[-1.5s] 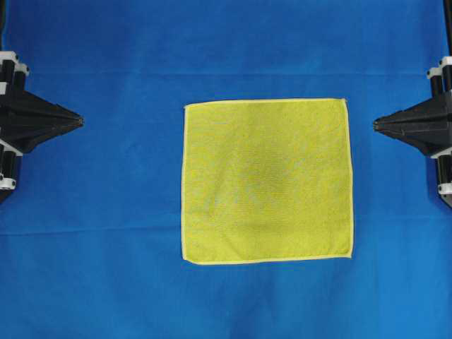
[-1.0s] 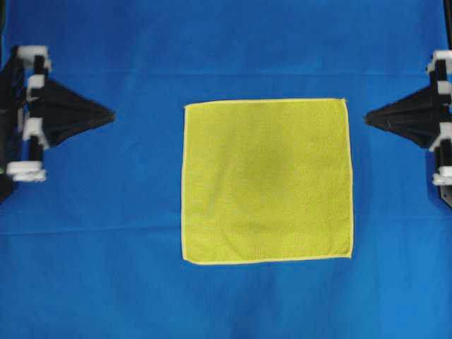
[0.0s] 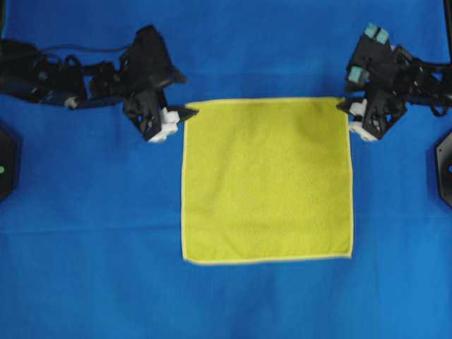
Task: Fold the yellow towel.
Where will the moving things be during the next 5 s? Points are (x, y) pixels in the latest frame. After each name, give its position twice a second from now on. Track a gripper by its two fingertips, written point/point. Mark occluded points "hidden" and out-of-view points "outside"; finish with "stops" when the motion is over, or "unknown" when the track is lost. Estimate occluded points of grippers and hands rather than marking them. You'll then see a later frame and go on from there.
yellow towel: (267, 182) (268, 179) (269, 177) (269, 181) (270, 193) (269, 207) (268, 213) stops
robot's left gripper: (186, 78)/(199, 116) (187, 84)/(199, 117) (195, 107)/(196, 112) (200, 95)/(201, 101) (195, 138)/(196, 144) (186, 211)/(185, 217) (191, 237)/(190, 243) (198, 225)/(190, 261) (200, 212)/(193, 246) (205, 170)/(202, 203) (198, 163)/(198, 192)
robot's right gripper: (336, 115)/(351, 84) (331, 118)/(345, 90) (334, 109)/(340, 98) (339, 98)/(345, 86) (339, 125)/(344, 113) (344, 196)/(348, 183) (346, 225)/(349, 212) (345, 238)/(352, 204) (343, 231)/(346, 191) (341, 192)/(352, 156) (340, 189)/(353, 155)

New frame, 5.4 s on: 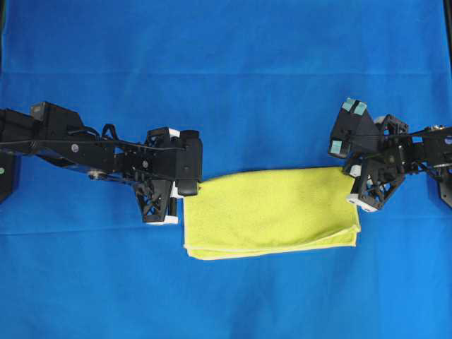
yellow towel: (271, 213) (273, 198) (276, 183) (282, 168) (294, 154) (294, 144) (320, 149) (328, 149) (298, 152) (279, 156) (273, 162)
robot's left gripper: (197, 181)/(197, 190) (198, 185)/(198, 191) (197, 181)/(197, 189) (208, 188)/(207, 196) (267, 216)/(266, 224) (302, 224)/(300, 232) (335, 230)/(333, 239) (331, 233)/(329, 241) (270, 227)/(269, 234) (262, 228)/(261, 236) (264, 218)/(254, 262)
robot's right gripper: (345, 178)/(349, 166) (347, 175)/(352, 163) (355, 159)/(359, 146) (353, 133)/(360, 120) (336, 63)/(345, 52) (295, 44)/(304, 33) (327, 47)/(337, 36) (333, 58)/(341, 47) (268, 62)/(276, 51) (257, 67)/(264, 56) (247, 84)/(266, 46)

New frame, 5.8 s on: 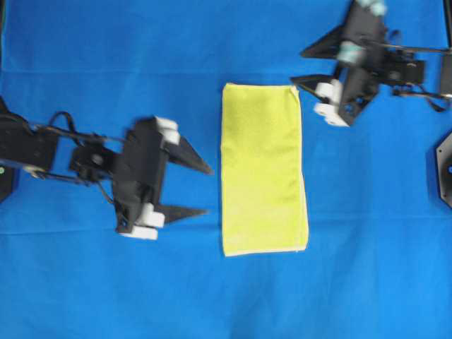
yellow towel: (263, 170) (263, 170) (263, 170) (263, 170) (263, 170) (263, 168) (263, 163) (267, 136) (268, 147) (267, 168) (266, 174)
robot's left gripper: (212, 168)/(205, 216) (185, 123)/(183, 169) (190, 121)/(189, 167) (216, 86)/(224, 126) (221, 71)/(233, 104) (230, 79)/(237, 97) (236, 84)/(238, 90) (243, 52)/(245, 58) (242, 88)/(243, 94) (235, 163)/(235, 170) (233, 190)/(232, 196)
robot's right gripper: (290, 91)/(307, 50) (327, 127)/(335, 84) (327, 126)/(335, 84) (306, 99)/(322, 63) (286, 99)/(304, 68) (286, 102)/(302, 74) (292, 96)/(298, 84) (305, 64)/(313, 52) (308, 91)/(315, 78) (307, 163)/(312, 149) (304, 189)/(308, 175)

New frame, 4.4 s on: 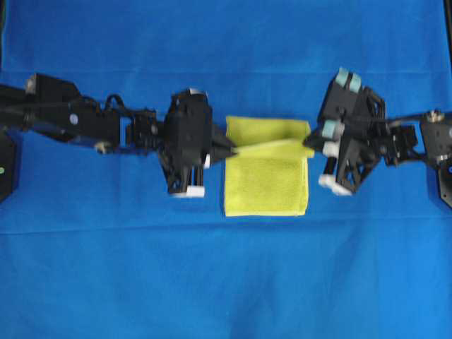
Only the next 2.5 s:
robot's left gripper: (235, 148)/(235, 155) (233, 187)/(232, 194) (233, 188)/(231, 203) (230, 179)/(225, 213) (196, 159)/(190, 198) (129, 134)/(123, 175)
robot's right gripper: (307, 149)/(312, 135) (305, 184)/(310, 170) (303, 193)/(307, 178) (295, 213)/(305, 172) (326, 178)/(336, 129) (378, 152)/(386, 102)

